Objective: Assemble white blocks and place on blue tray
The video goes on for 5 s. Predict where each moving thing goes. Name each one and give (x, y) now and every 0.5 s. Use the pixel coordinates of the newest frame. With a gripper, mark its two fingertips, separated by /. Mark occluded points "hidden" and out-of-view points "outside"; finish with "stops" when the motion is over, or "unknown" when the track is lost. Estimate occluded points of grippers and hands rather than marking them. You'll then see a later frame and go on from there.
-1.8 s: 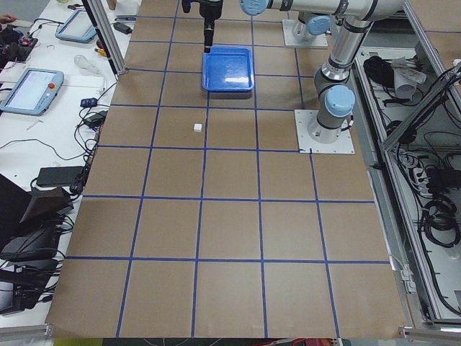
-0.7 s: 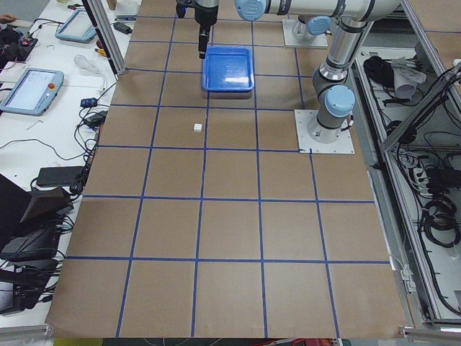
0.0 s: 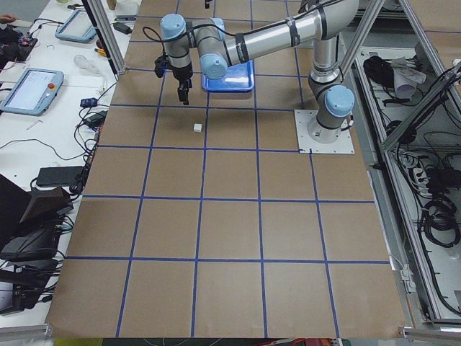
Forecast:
small white block: (197, 128) (197, 128) (197, 128) (197, 128) (197, 127) (197, 127) (198, 124) (203, 107) (207, 90) (213, 78) (219, 74)
robot's left gripper: (187, 103)/(190, 88) (191, 129)/(194, 113) (196, 135)/(199, 120) (198, 134)/(201, 120) (199, 133)/(201, 122) (199, 131)/(200, 124) (198, 128)/(199, 122) (198, 112)/(199, 107) (208, 92)/(206, 87) (218, 80)/(213, 77) (224, 72)/(218, 71)
robot's right gripper: (207, 9)/(199, 0) (208, 12)/(197, 6) (213, 14)/(200, 10) (217, 20)/(203, 18) (218, 28)/(204, 27) (218, 32)/(204, 32) (216, 34)/(204, 33) (212, 34)/(207, 34) (210, 28)/(204, 28) (212, 30)/(206, 30) (219, 42)/(213, 43)

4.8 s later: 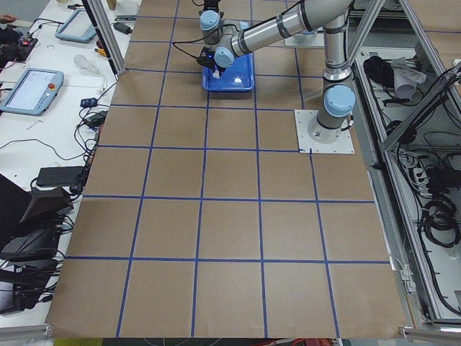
small white block: (217, 74) (222, 74) (226, 73) stops
robot's left gripper: (221, 74)/(216, 72) (227, 75)/(221, 75) (230, 75)/(224, 75) (233, 72)/(227, 72) (233, 72)/(227, 72) (233, 72)/(227, 72) (234, 70)/(223, 70) (229, 70)/(217, 68) (224, 77)/(211, 70) (221, 78)/(214, 68) (224, 79)/(222, 74)
robot's right gripper: (216, 36)/(210, 36) (221, 46)/(215, 47) (224, 54)/(218, 54) (226, 57)/(220, 57) (227, 58)/(221, 58) (228, 60)/(222, 60) (230, 62)/(224, 61) (231, 67)/(225, 66) stops

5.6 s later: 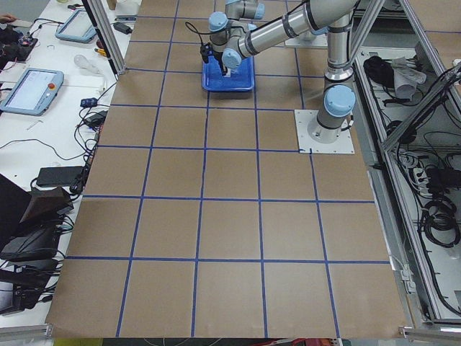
robot's right gripper: (234, 67)/(218, 65) (220, 56)/(204, 52) (215, 38)/(200, 35) (209, 12)/(194, 8) outside outside outside outside stops

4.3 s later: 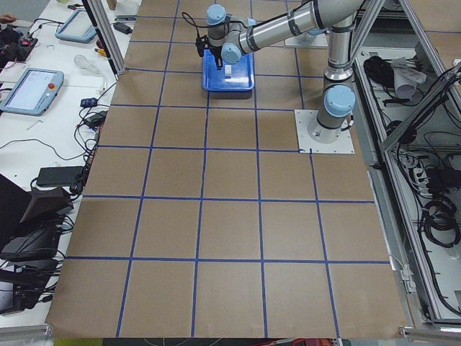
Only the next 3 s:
robot's left gripper: (219, 71)/(218, 67) (219, 74)/(219, 70) (223, 73)/(223, 68) (224, 65)/(224, 59) (221, 62)/(221, 50) (215, 56)/(215, 42) (215, 56)/(215, 42)

